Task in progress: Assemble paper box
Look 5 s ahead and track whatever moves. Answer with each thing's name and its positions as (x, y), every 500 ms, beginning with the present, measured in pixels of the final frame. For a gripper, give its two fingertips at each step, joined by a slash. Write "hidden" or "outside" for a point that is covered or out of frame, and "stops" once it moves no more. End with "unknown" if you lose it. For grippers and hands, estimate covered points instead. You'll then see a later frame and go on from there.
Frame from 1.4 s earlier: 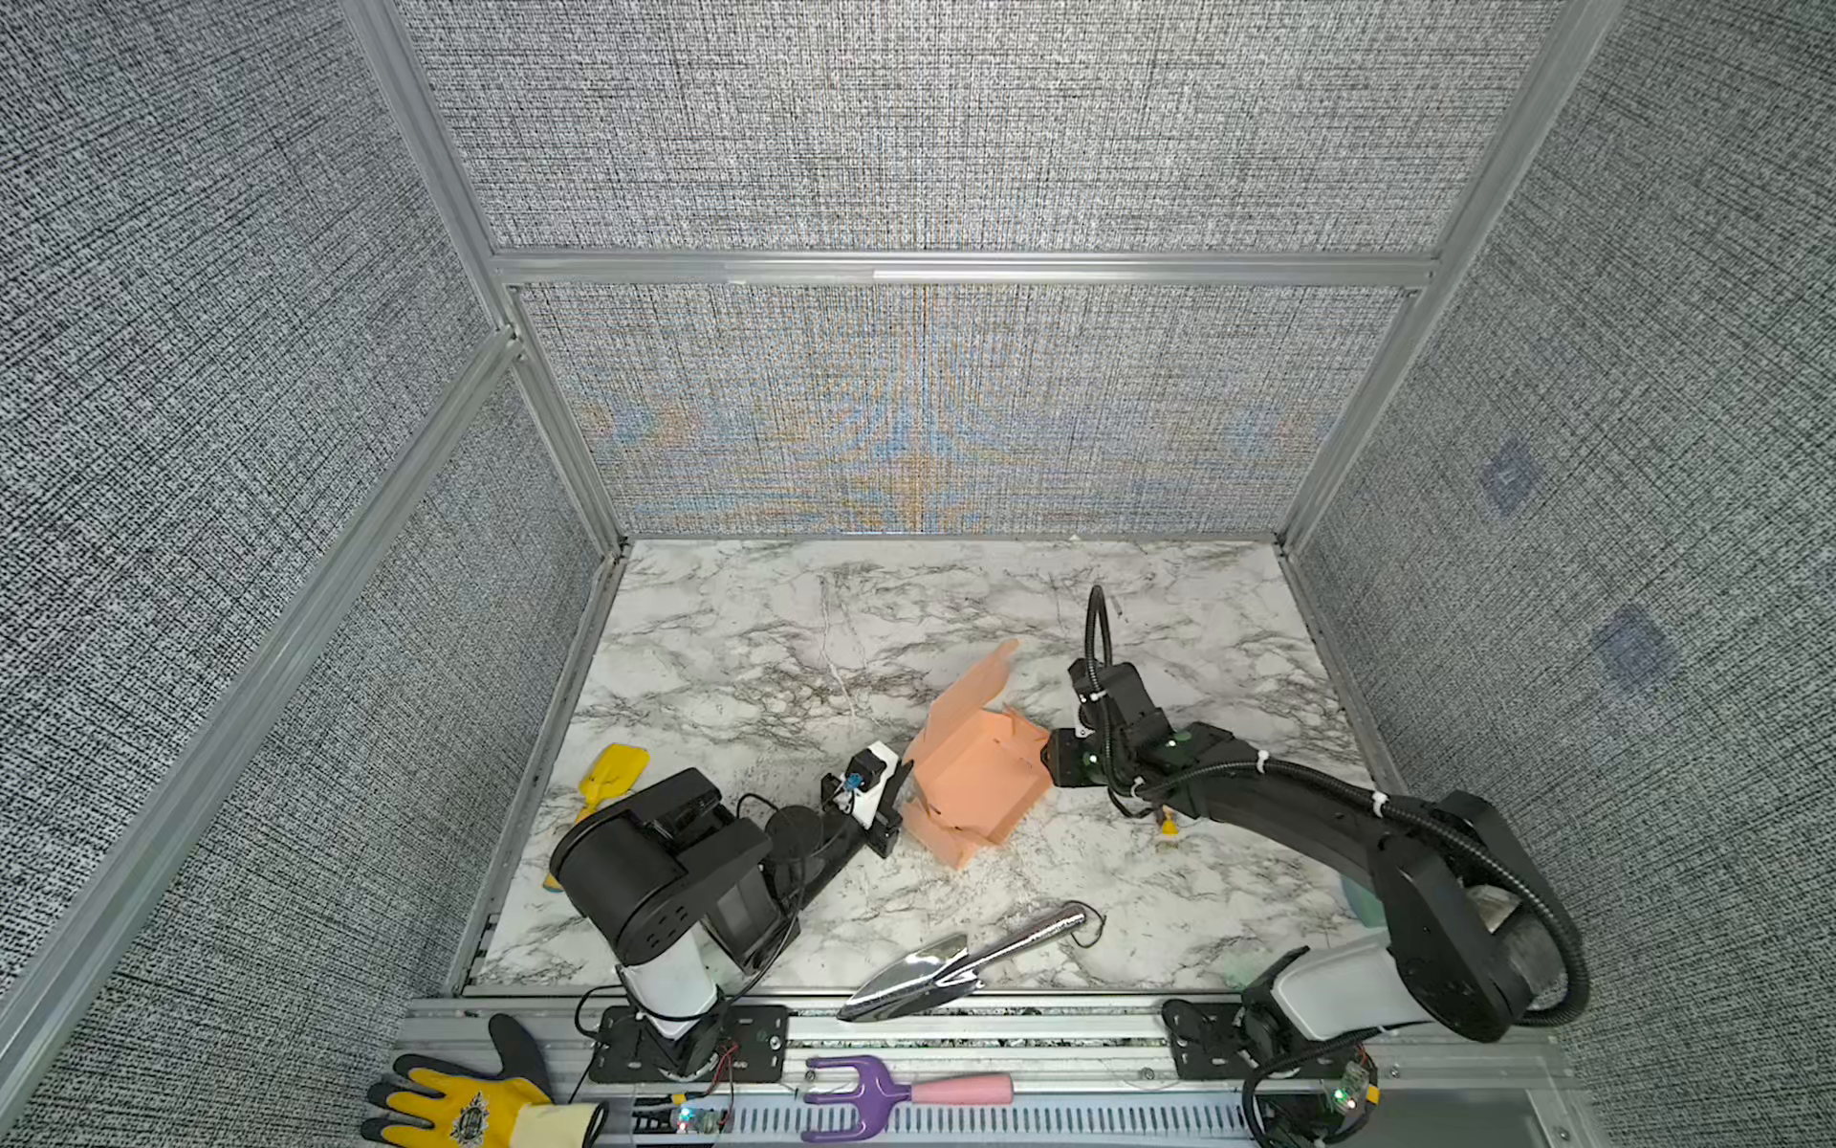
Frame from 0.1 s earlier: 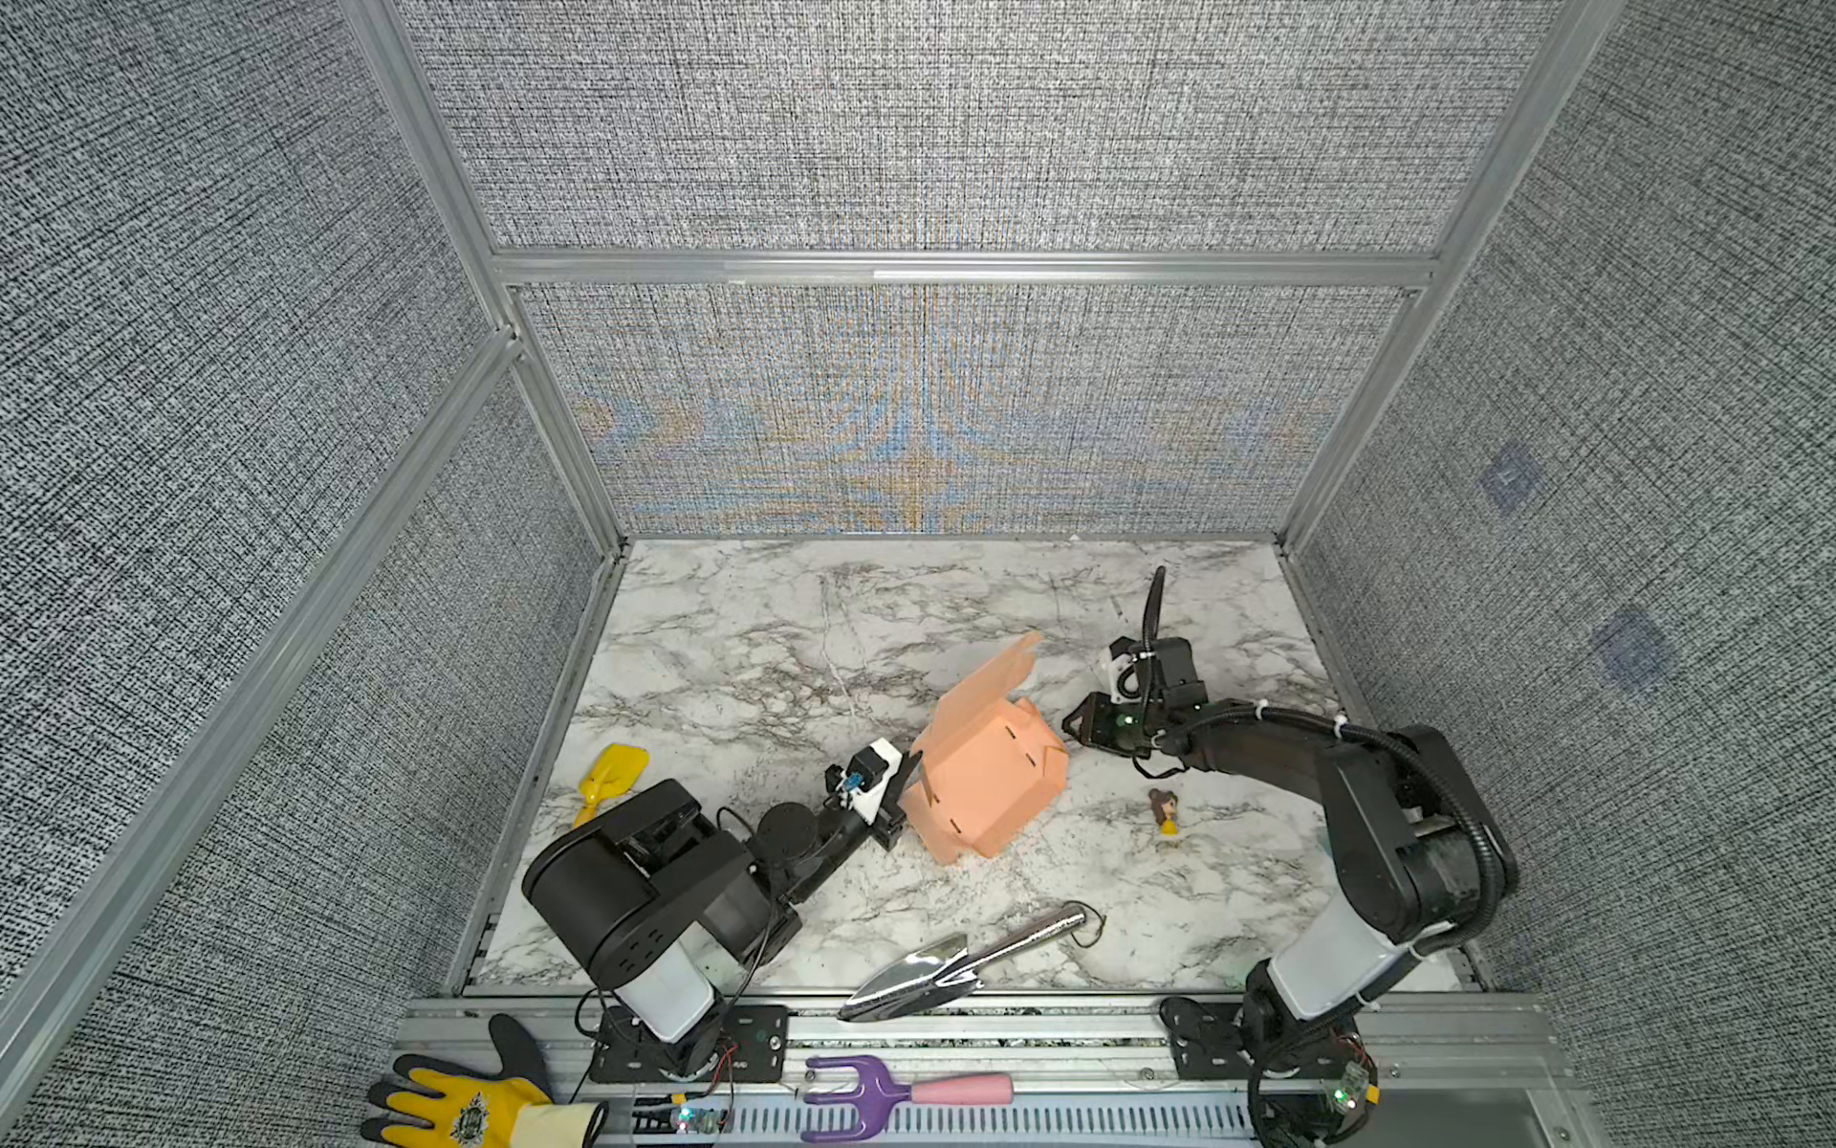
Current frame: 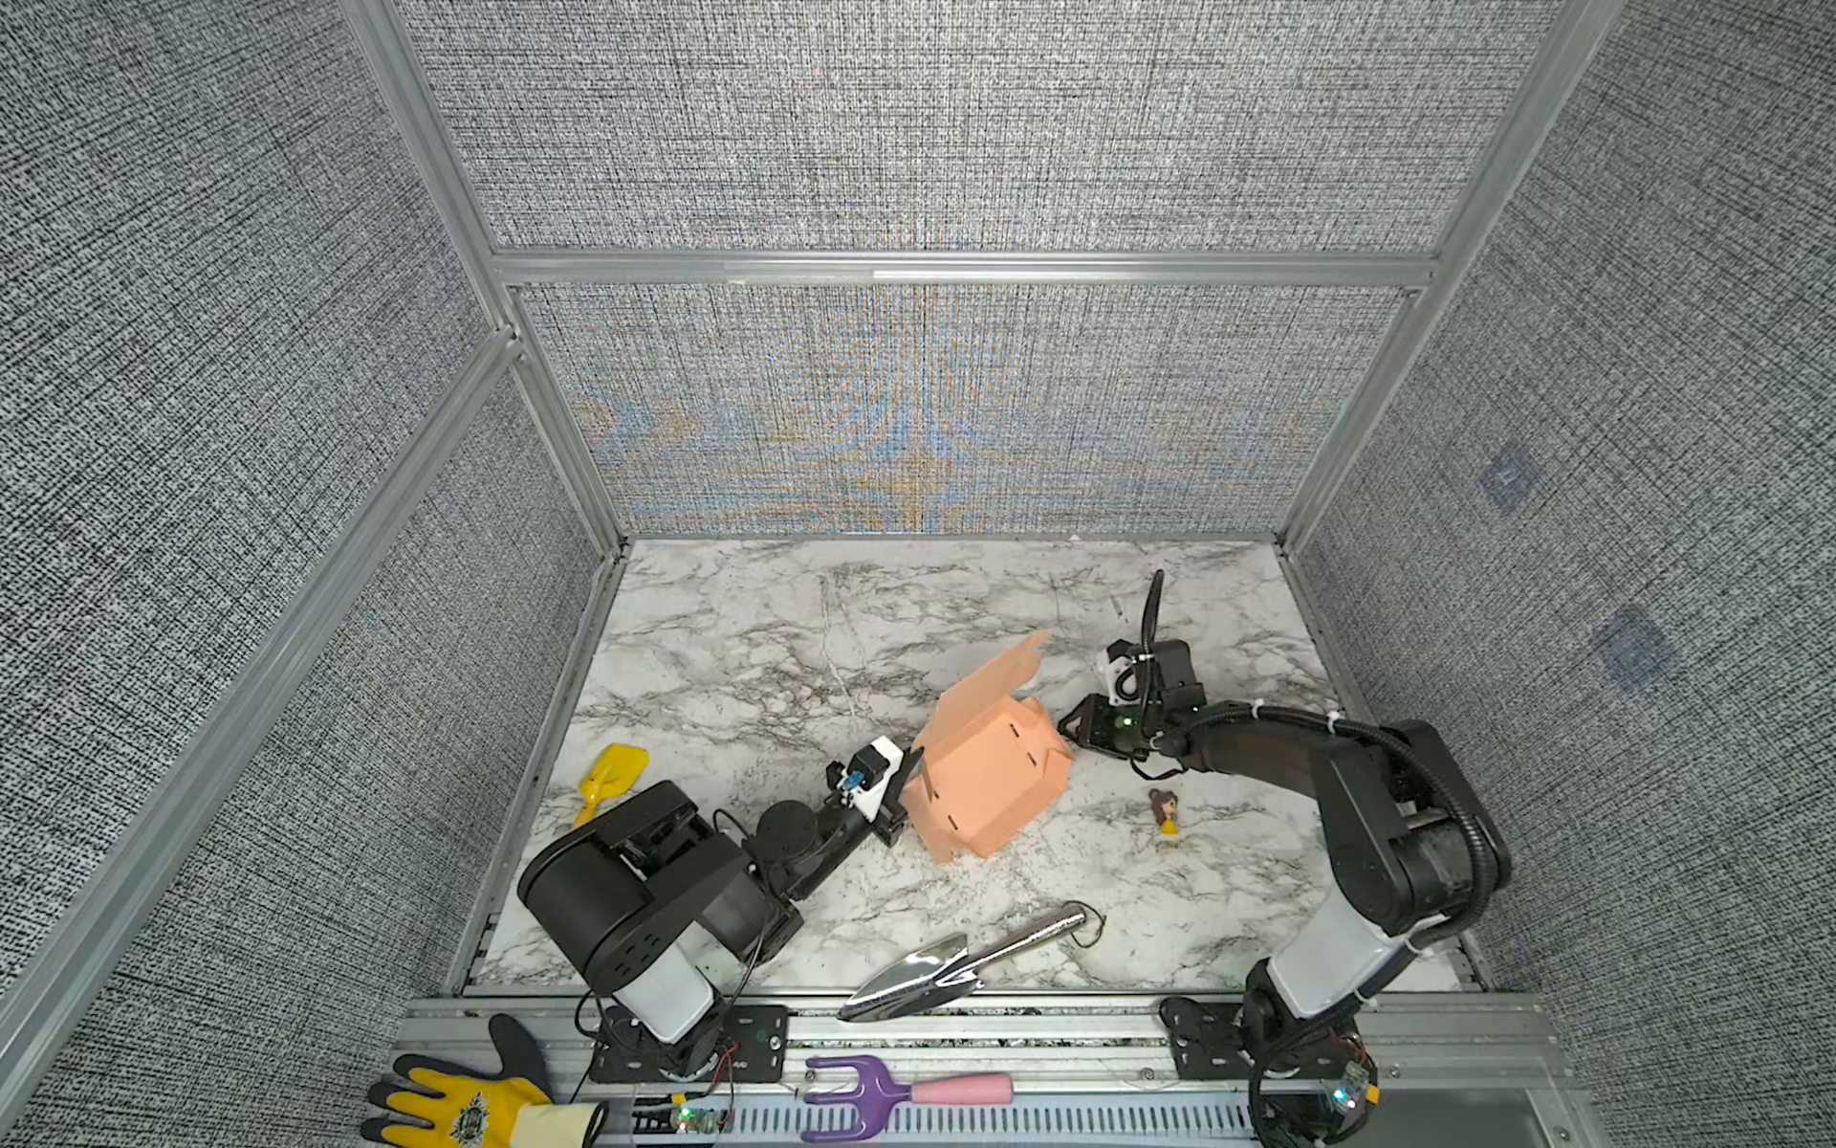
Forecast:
robot's right gripper: (1060, 726)/(1075, 731) (1043, 734)/(1056, 740) (1035, 743)/(1046, 750) (1032, 748)/(1044, 755) (1024, 747)/(1036, 753) (1018, 760)/(1039, 761) (1018, 760)/(1042, 759) (1017, 746)/(1040, 745) (1030, 735)/(1051, 739) (1057, 725)/(1076, 734) (1047, 753)/(1064, 763)

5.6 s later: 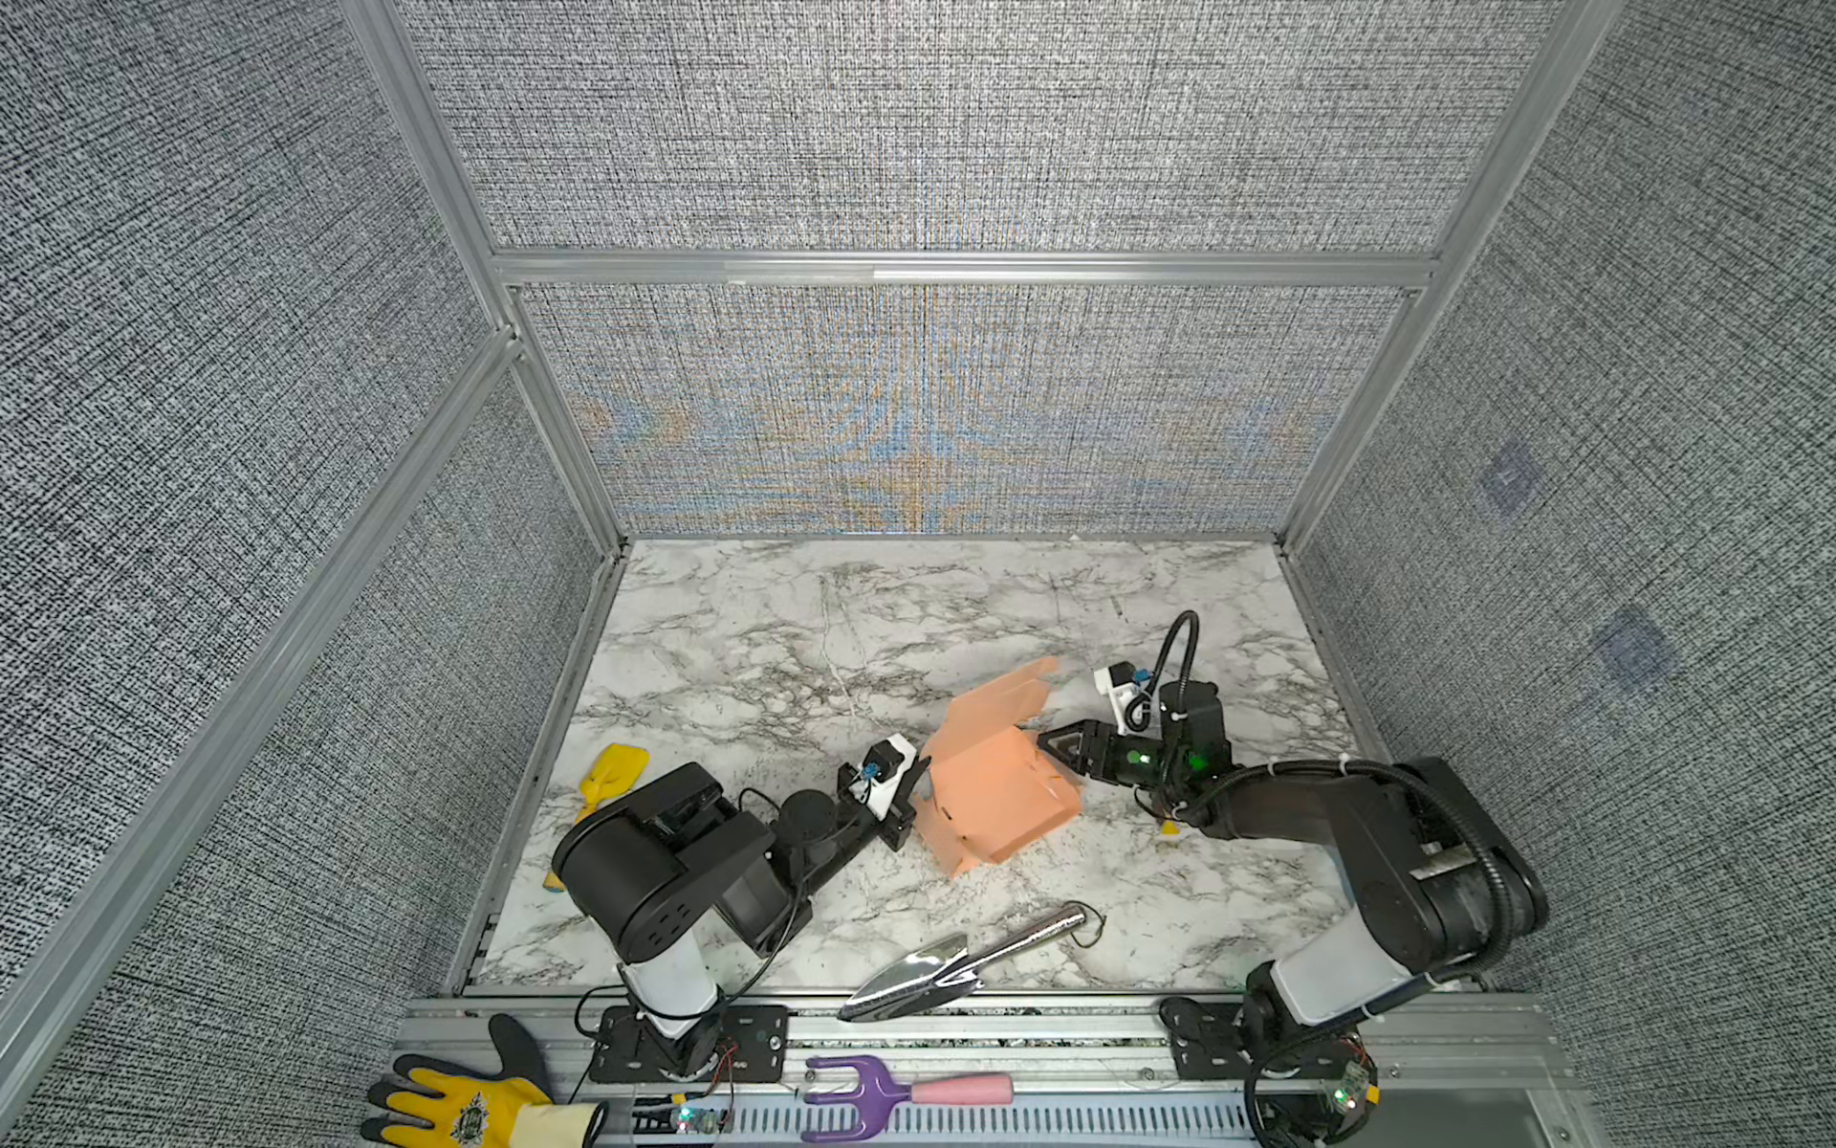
salmon paper box: (998, 769) (997, 767) (993, 761) (971, 744) (950, 727) (942, 718) (947, 718) (953, 725) (953, 729) stops
robot's left gripper: (928, 759)/(928, 760) (927, 757)/(928, 758) (922, 741)/(922, 741) (871, 729)/(872, 730) (868, 719)/(869, 719) (873, 720)/(874, 720) (887, 727)/(888, 728) (900, 737)/(901, 737) (907, 744)/(908, 744) stops
robot's right gripper: (1039, 740)/(1056, 747) (1042, 751)/(1063, 756) (1044, 727)/(1068, 731) (1058, 726)/(1083, 736) (1037, 744)/(1061, 754) (1029, 751)/(1051, 766) (1007, 750)/(1026, 762) (1004, 744)/(1016, 750) (992, 747)/(1005, 749) (986, 751)/(1006, 752) (988, 741)/(1024, 743)

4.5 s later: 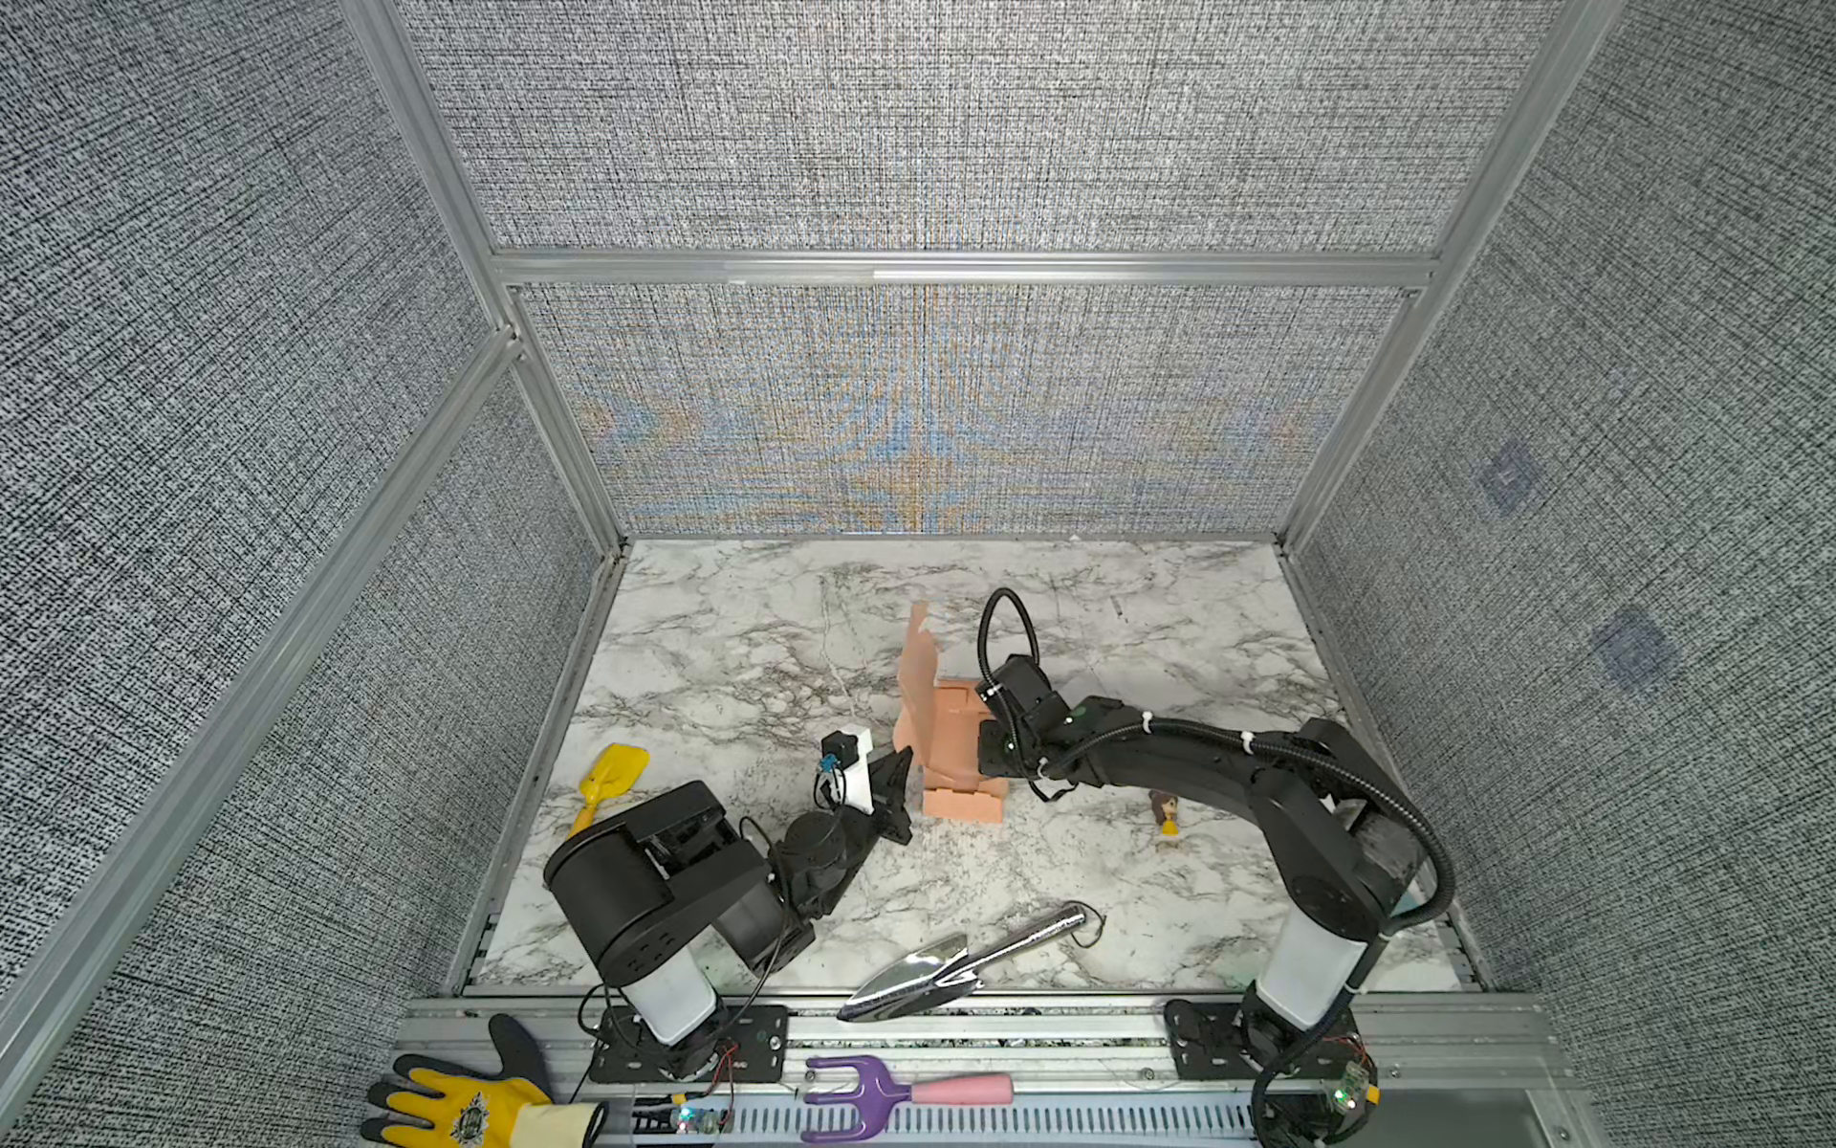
robot's left gripper: (909, 751)/(909, 751) (906, 755)/(907, 755) (915, 761)/(916, 761) (910, 758)/(911, 758) (900, 749)/(901, 749) (902, 751)/(903, 751) (915, 754)/(916, 755) (922, 765)/(923, 765) (918, 793)/(919, 794) (916, 796)/(917, 796) (926, 778)/(927, 778)
robot's right gripper: (986, 751)/(1006, 752) (988, 741)/(1024, 744) (1015, 751)/(1051, 757) (1029, 747)/(1059, 755) (1060, 766)/(1079, 775) (1045, 779)/(1056, 784) (1020, 758)/(1030, 762) (1014, 761)/(1025, 764) (1009, 762)/(1020, 764) (1017, 746)/(1040, 750) (1050, 775)/(1077, 789)

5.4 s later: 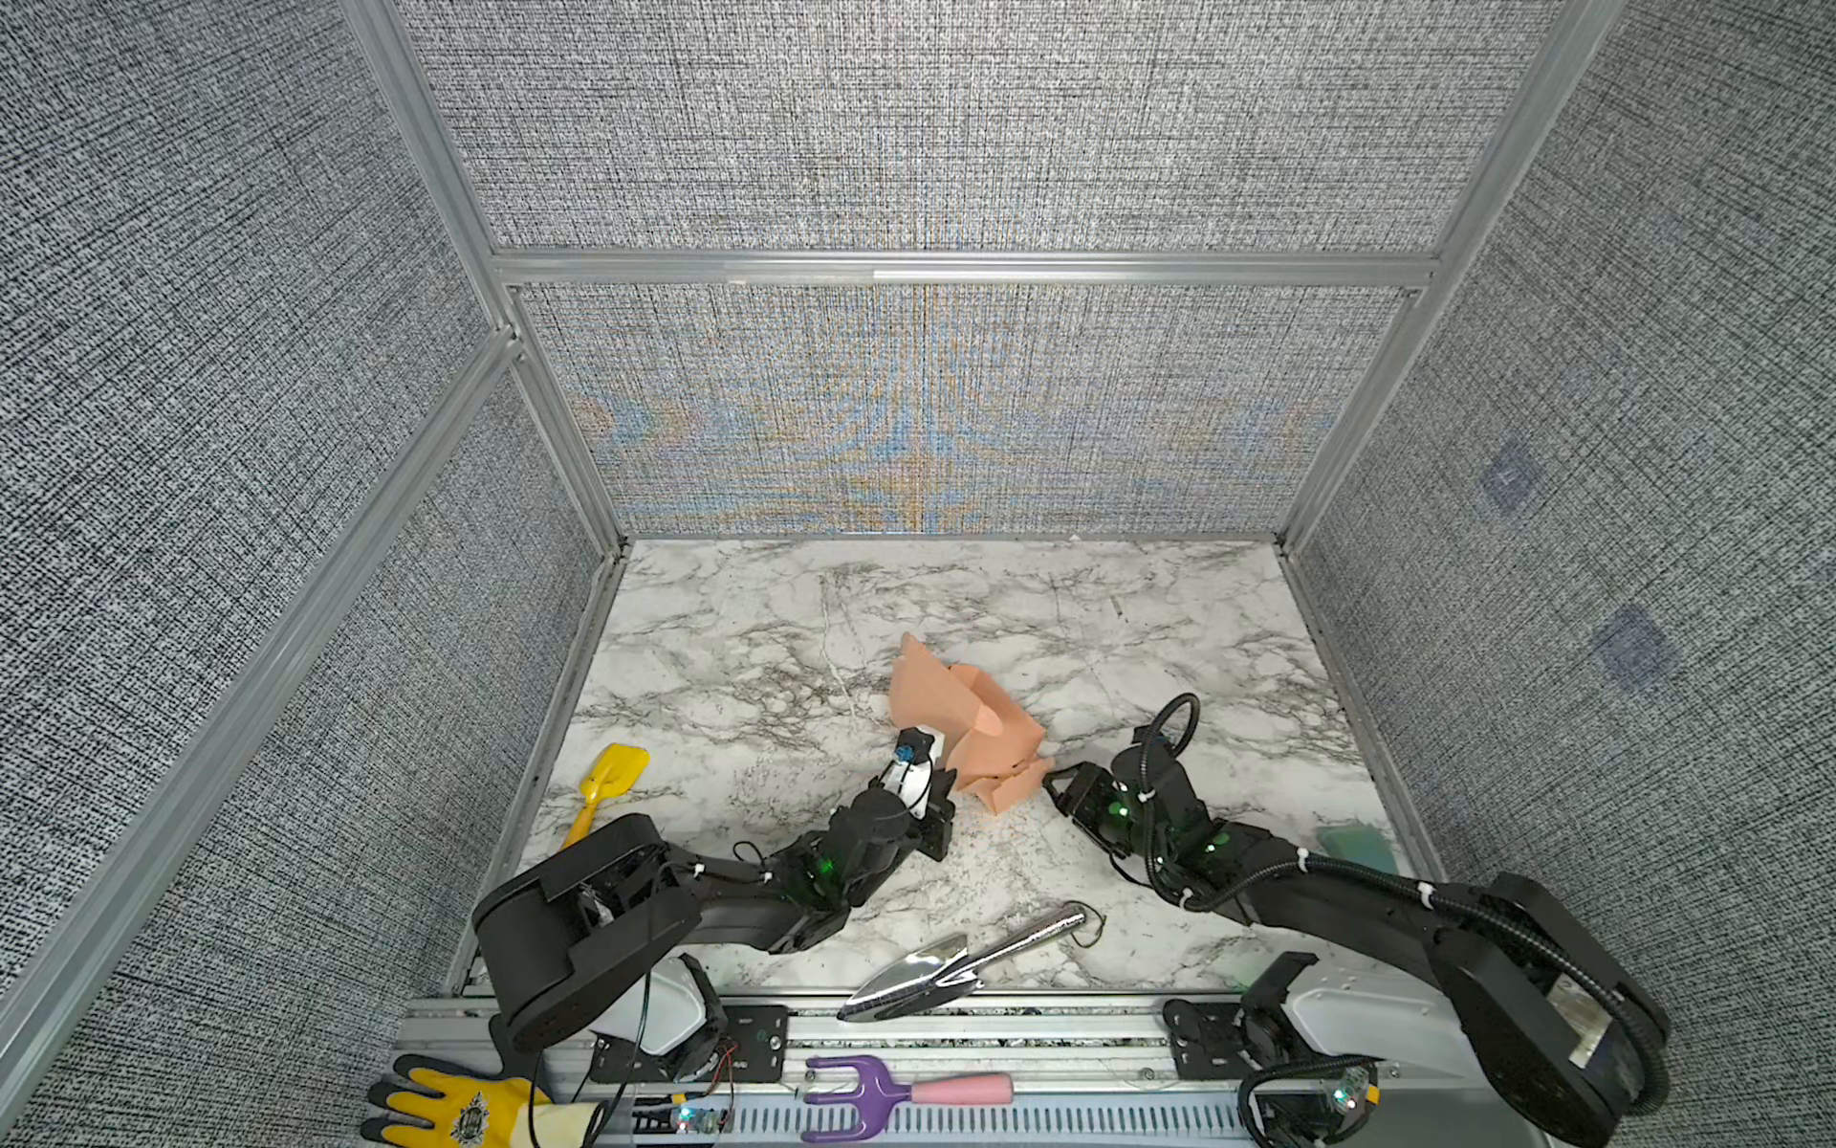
robot's left gripper: (953, 773)/(953, 773) (985, 762)/(986, 762) (1005, 765)/(1006, 765) (1004, 768)/(1005, 768) (1004, 769)/(1005, 769) (1007, 770)/(1007, 771) (1008, 770)/(1008, 771) (1010, 773)/(1010, 773) (1013, 773)/(1013, 774) stops
robot's right gripper: (1045, 779)/(1068, 801) (1046, 761)/(1064, 789) (1045, 729)/(1058, 758) (1072, 747)/(1093, 787) (1053, 753)/(1070, 797) (1047, 745)/(1060, 789) (1040, 741)/(1052, 779) (1031, 742)/(1042, 770) (1026, 748)/(1042, 779) (1021, 746)/(1041, 778) (1026, 731)/(1050, 766)

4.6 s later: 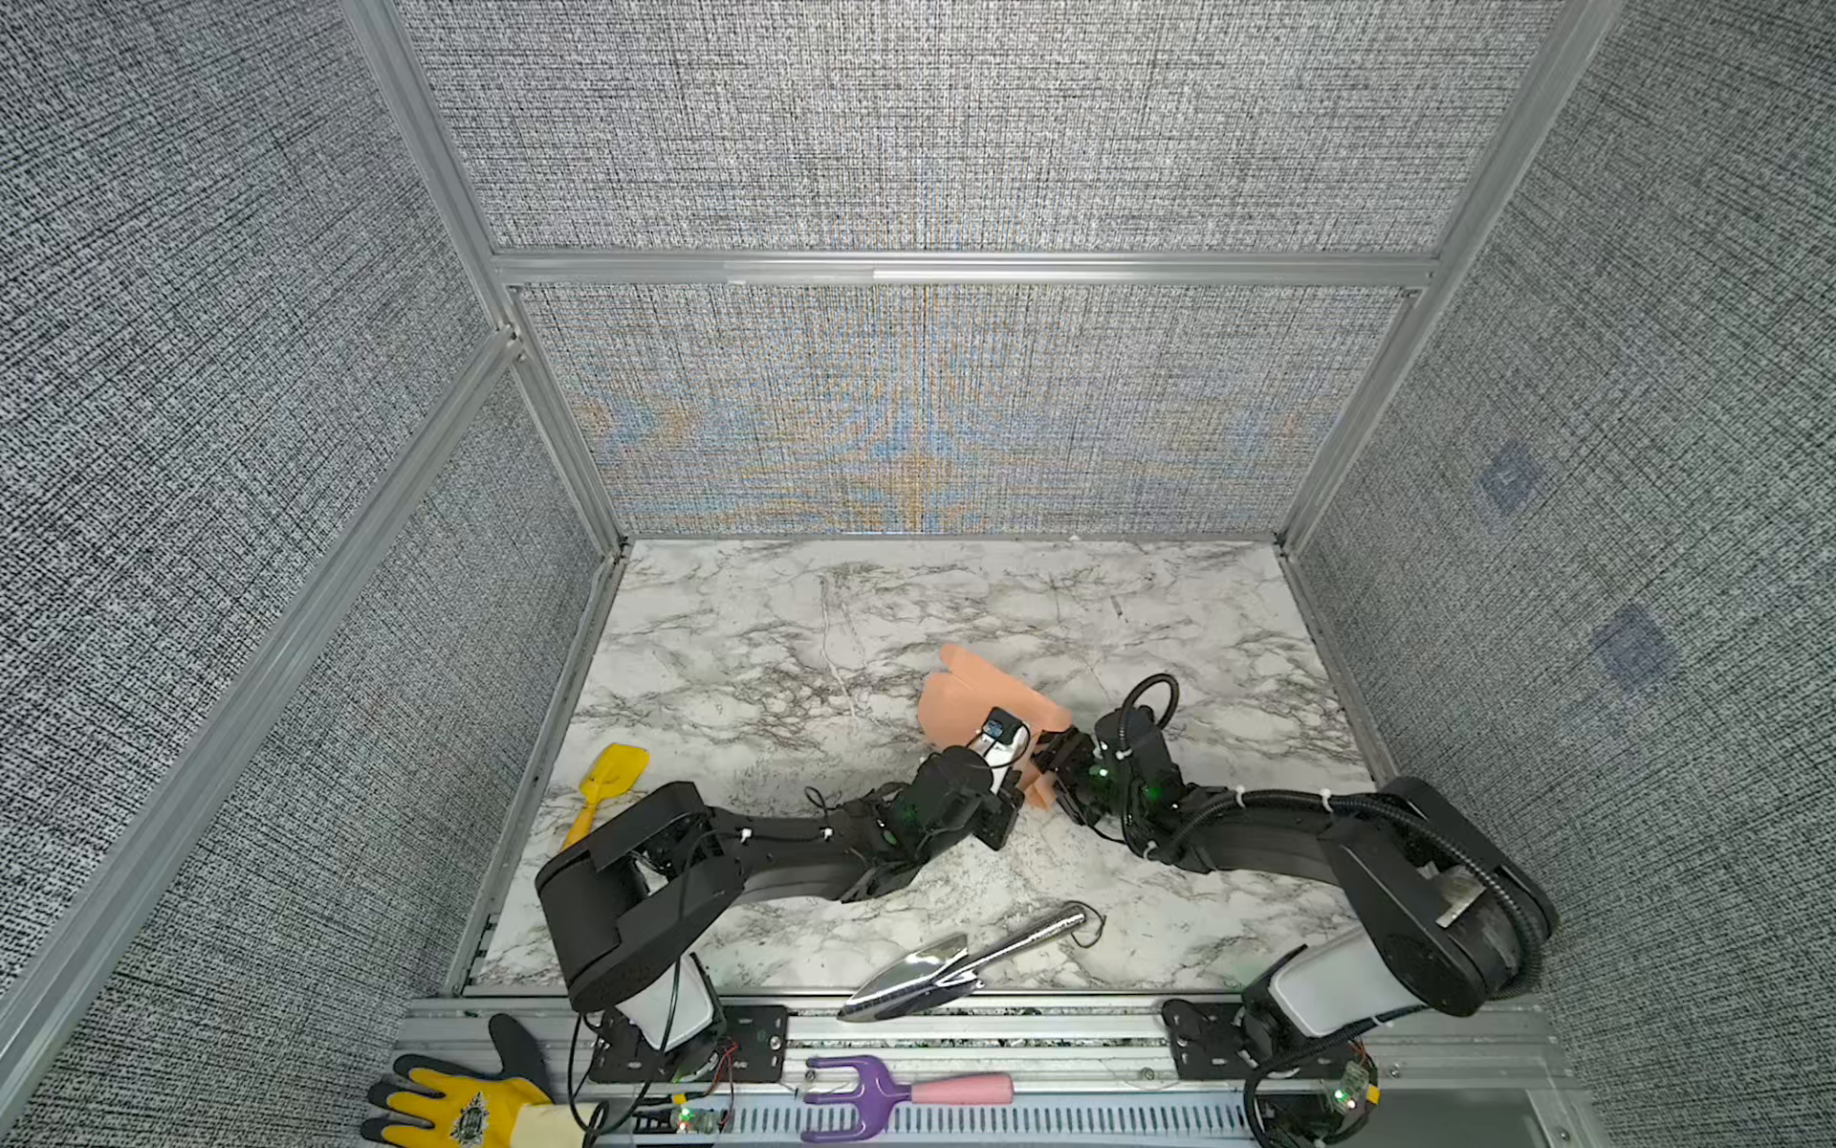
salmon paper box: (993, 720) (999, 720) (1006, 720) (1008, 725) (1005, 738) (949, 736) (995, 752) (1040, 765) (974, 748) (956, 742) (947, 738)
robot's left gripper: (1018, 776)/(1019, 776) (1025, 762)/(1026, 762) (1018, 765)/(1019, 765) (1020, 765)/(1021, 766) (996, 785)/(997, 786) (887, 750)/(888, 750) (952, 750)/(953, 751) (1001, 766)/(1002, 766) (902, 730)/(903, 730) (892, 713)/(893, 713) (881, 711)/(882, 711)
robot's right gripper: (1021, 745)/(1042, 778) (1030, 732)/(1054, 767) (1066, 752)/(1092, 790) (1084, 772)/(1105, 808) (1099, 712)/(1134, 745) (1060, 680)/(1102, 701) (1067, 676)/(1111, 693) (1097, 663)/(1143, 681) (1077, 669)/(1123, 683) (1056, 712)/(1101, 719) (1029, 758)/(1061, 771)

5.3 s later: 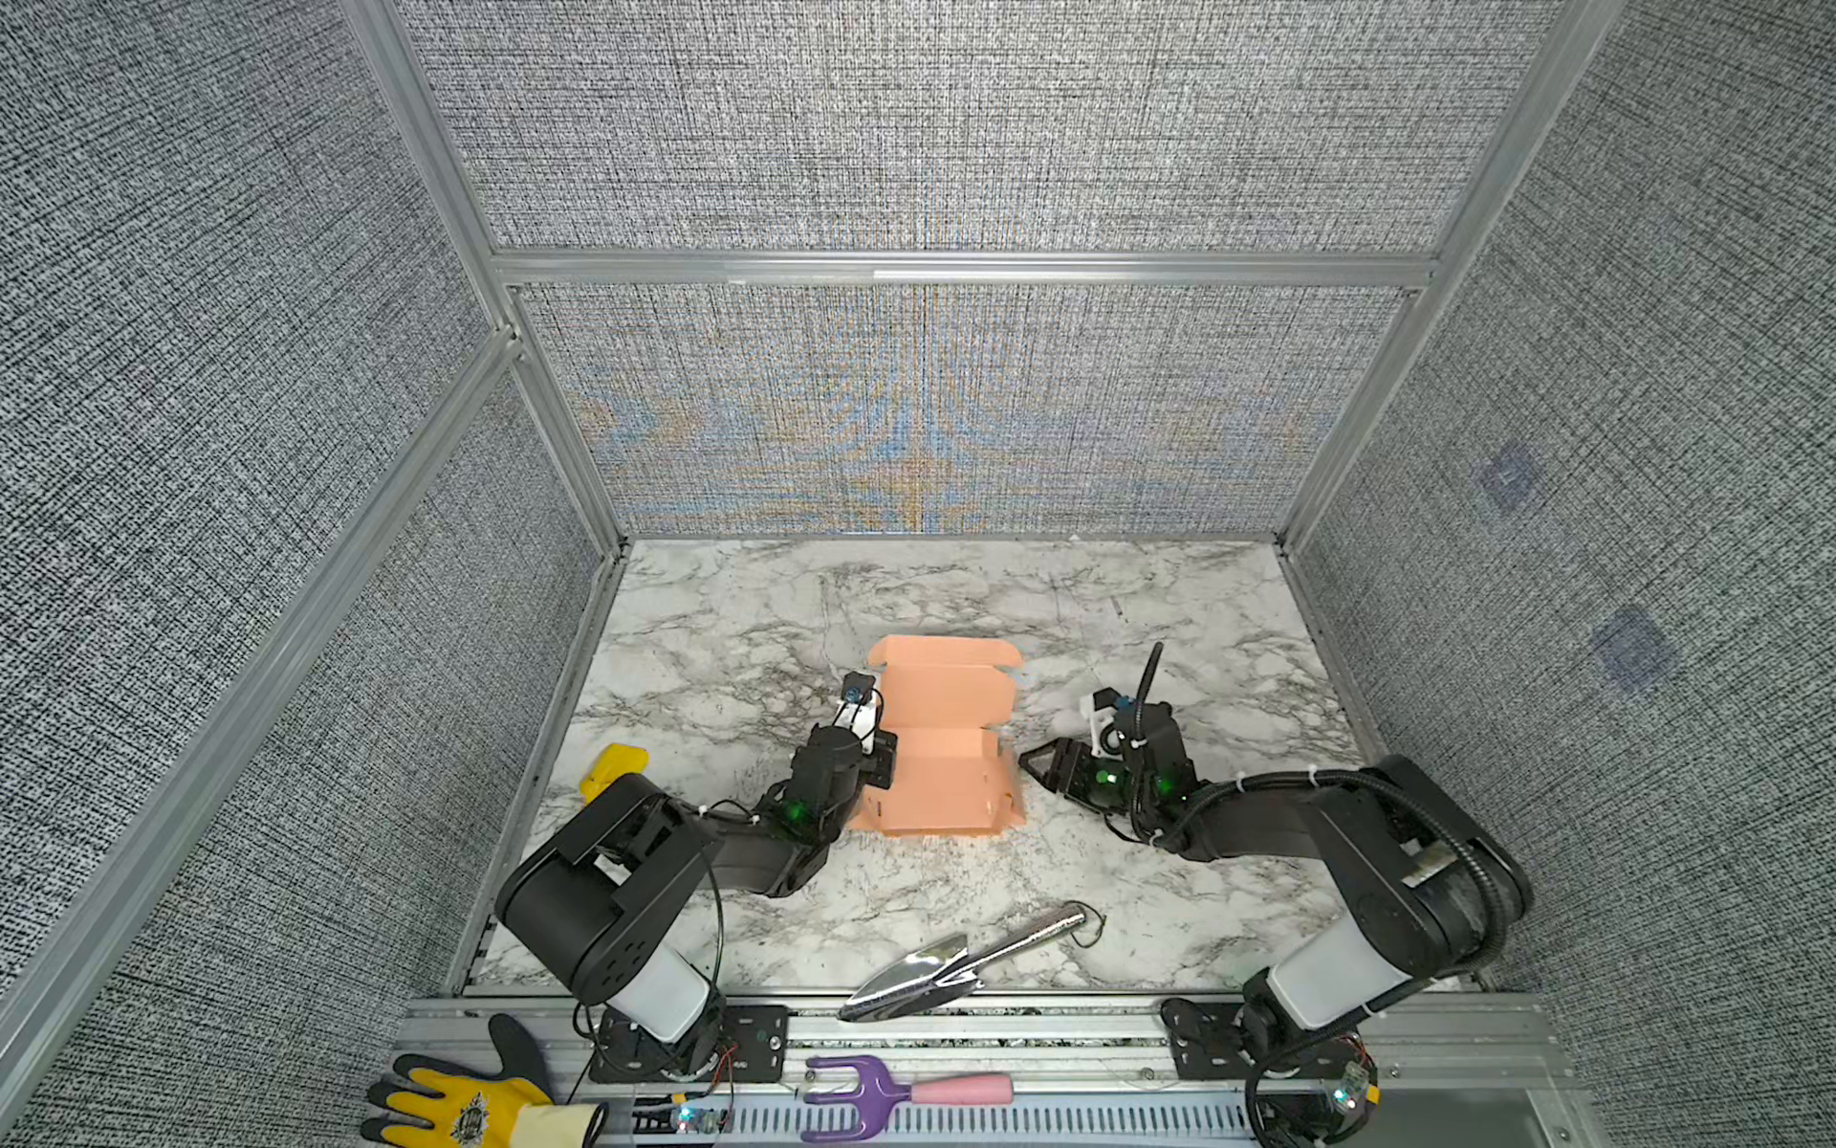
salmon paper box: (941, 738) (935, 717) (943, 726) (951, 735) (955, 746) (964, 755) stops
robot's left gripper: (877, 709)/(878, 709) (875, 699)/(875, 699) (877, 723)/(878, 723) (883, 719)/(884, 719) (888, 728)/(889, 728) (893, 740)/(894, 740) (897, 752)/(898, 753) (895, 740)/(896, 740) (899, 731)/(900, 731) (897, 741)/(898, 742) (895, 745)/(896, 746)
robot's right gripper: (1020, 760)/(1045, 774) (1005, 755)/(1021, 770) (1002, 745)/(1013, 759) (1000, 727)/(1013, 744) (1005, 732)/(1023, 745) (1004, 737)/(1024, 746) (1014, 739)/(1038, 746) (1050, 750)/(1073, 760) (1028, 763)/(1044, 776) (1022, 747)/(1033, 760) (1017, 741)/(1031, 752)

